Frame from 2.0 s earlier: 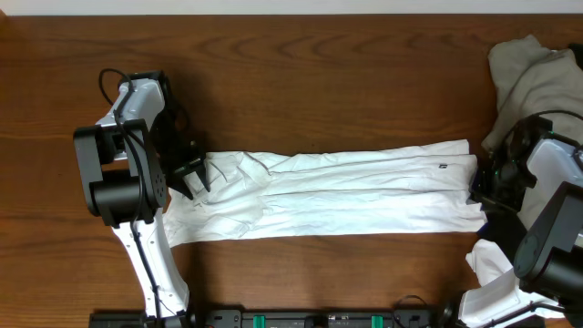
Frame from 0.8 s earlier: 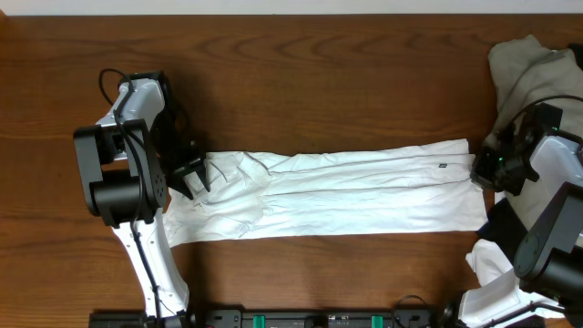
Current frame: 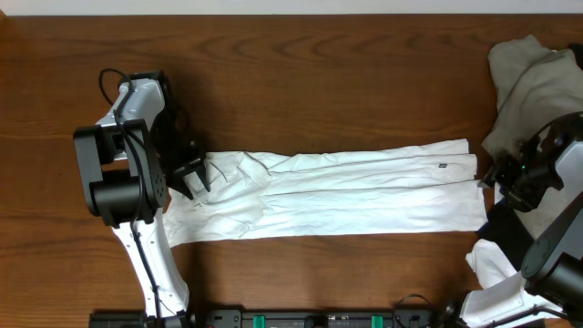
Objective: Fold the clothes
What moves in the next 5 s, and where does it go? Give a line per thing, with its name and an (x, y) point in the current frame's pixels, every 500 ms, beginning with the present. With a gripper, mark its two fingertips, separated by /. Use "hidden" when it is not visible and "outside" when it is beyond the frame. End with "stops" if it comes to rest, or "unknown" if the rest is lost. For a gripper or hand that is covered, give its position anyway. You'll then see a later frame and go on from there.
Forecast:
white shirt: (322, 194) (322, 194) (322, 194) (322, 194) (322, 194) (322, 194) (322, 193) (322, 192) (327, 189) (308, 191) (300, 191)
robot's left gripper: (195, 198)/(210, 191) (195, 198)/(210, 191) (195, 198)/(210, 191) (195, 198)/(210, 191) (195, 198)/(210, 191) (195, 198)/(210, 191) (195, 198)/(210, 191) (189, 177)/(203, 171) (181, 160)/(196, 154) stops
robot's right gripper: (480, 184)/(501, 201) (464, 174)/(482, 192) (462, 171)/(476, 188) (463, 172)/(473, 185) (464, 171)/(473, 182) (463, 169)/(471, 179) (464, 173)/(465, 175) (471, 170)/(471, 170) (499, 146)/(499, 146) (427, 143)/(427, 143) (368, 158)/(368, 158)

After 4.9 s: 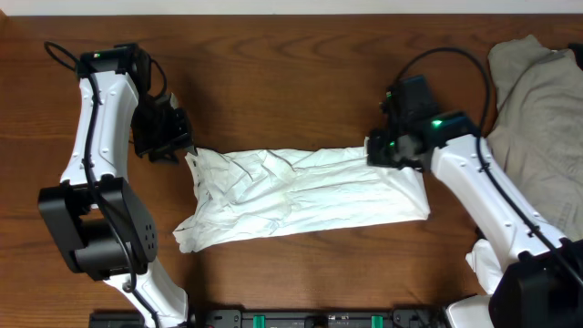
robot's right gripper: (376, 154)/(376, 154) (344, 179)/(344, 179) (346, 181)/(346, 181) (345, 188)/(352, 187) (375, 178)/(387, 179) (368, 187)/(386, 187) (368, 197)/(368, 197) (362, 219)/(362, 219) (356, 217)/(362, 213) (354, 212)/(354, 211) (331, 223)/(337, 218)

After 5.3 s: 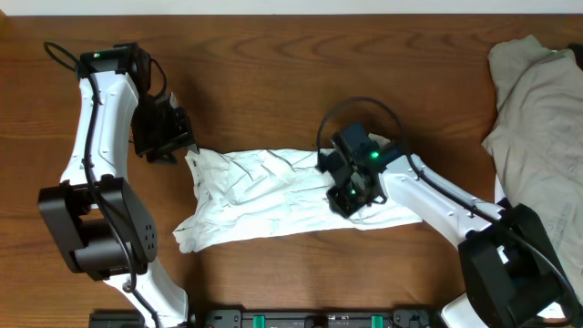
robot's right gripper: (332, 210)/(343, 203) (340, 143)/(359, 136) (345, 160)/(364, 155) (356, 159)/(364, 158) (361, 161)/(361, 161) (355, 151)/(368, 149) (357, 160)/(361, 160) (360, 161)/(360, 161) (354, 150)/(354, 150) (354, 156)/(354, 156) (362, 155)/(362, 155)

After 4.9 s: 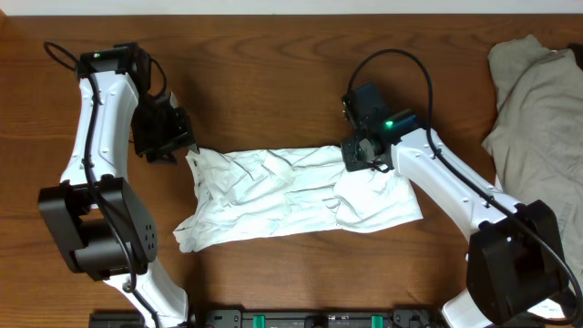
robot's right gripper: (360, 155)/(360, 155) (364, 156)/(365, 156) (365, 157)/(365, 157) (366, 159)/(367, 159) (368, 159)/(368, 159) (322, 163)/(322, 163) (303, 163)/(307, 161) (316, 190)/(321, 187) (339, 206)/(348, 201) (335, 205)/(335, 205) (308, 196)/(308, 195)

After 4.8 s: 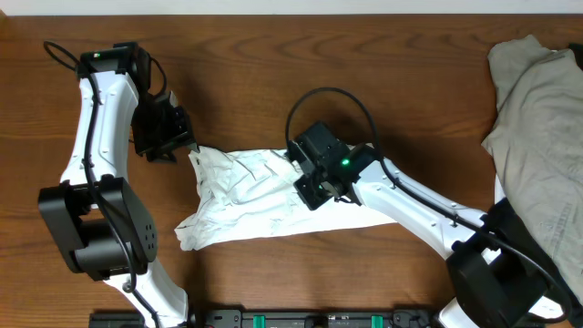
robot's right gripper: (308, 190)/(308, 190) (309, 206)/(317, 199) (306, 182)/(317, 175) (309, 183)/(324, 171) (314, 174)/(322, 168) (305, 182)/(322, 170) (320, 173)/(320, 173) (314, 149)/(314, 149) (299, 160)/(307, 156) (313, 158)/(330, 150) (352, 153)/(367, 149)

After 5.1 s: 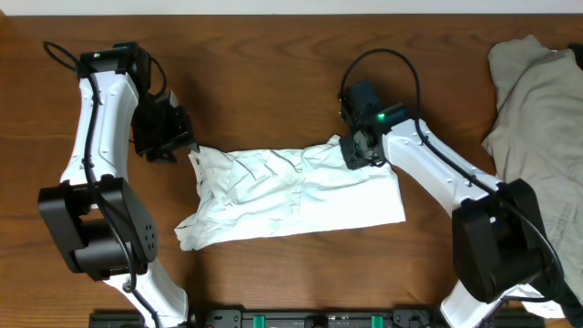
white shirt: (294, 190) (297, 188) (305, 183) stops
robot's right gripper: (354, 156)/(368, 152) (354, 165)/(370, 162) (370, 155)/(389, 155) (376, 137)/(400, 136) (313, 199)/(335, 191) (325, 196)/(328, 195) (321, 184)/(323, 183) (309, 198)/(324, 192) (314, 205)/(330, 199) (320, 203)/(322, 202) (314, 193)/(314, 193)

